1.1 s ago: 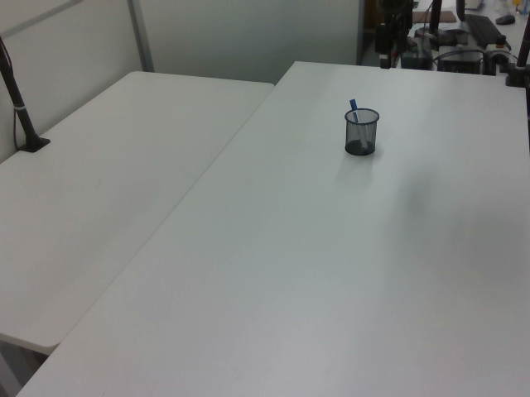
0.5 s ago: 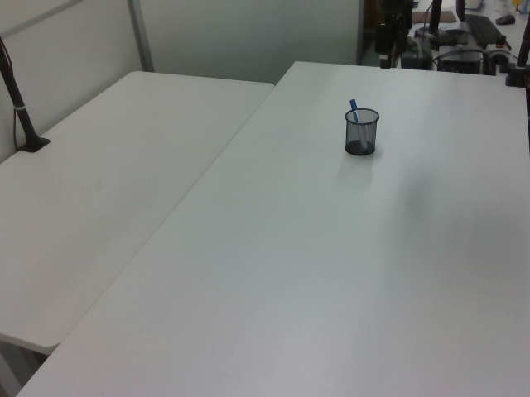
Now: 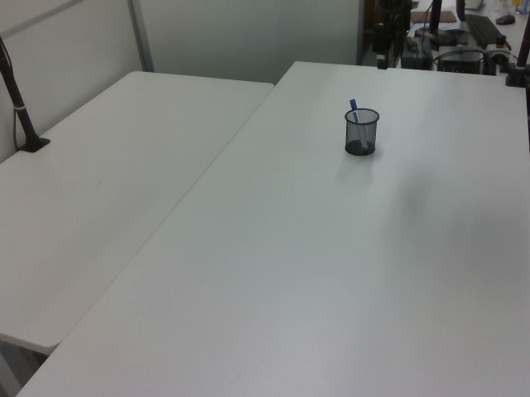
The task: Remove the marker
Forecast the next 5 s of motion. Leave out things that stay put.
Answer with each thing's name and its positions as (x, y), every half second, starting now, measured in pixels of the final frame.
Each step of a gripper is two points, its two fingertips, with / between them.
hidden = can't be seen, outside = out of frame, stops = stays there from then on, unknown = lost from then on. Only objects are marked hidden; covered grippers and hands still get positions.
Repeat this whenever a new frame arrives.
blue and white marker: (359, 124) (359, 124) (359, 124) (359, 124) (359, 124) (358, 118) (355, 98) (351, 86) (361, 156) (373, 202) (376, 205)
gripper: (397, 54)/(382, 69) (389, 57)/(373, 72) (370, 76)/(354, 91) (358, 92)/(346, 102) (355, 99)/(348, 105) (354, 104)/(351, 106) (347, 73)/(343, 75) (343, 55)/(340, 57) (343, 144)/(341, 147) (350, 191)/(348, 195) (352, 191)/(347, 206)

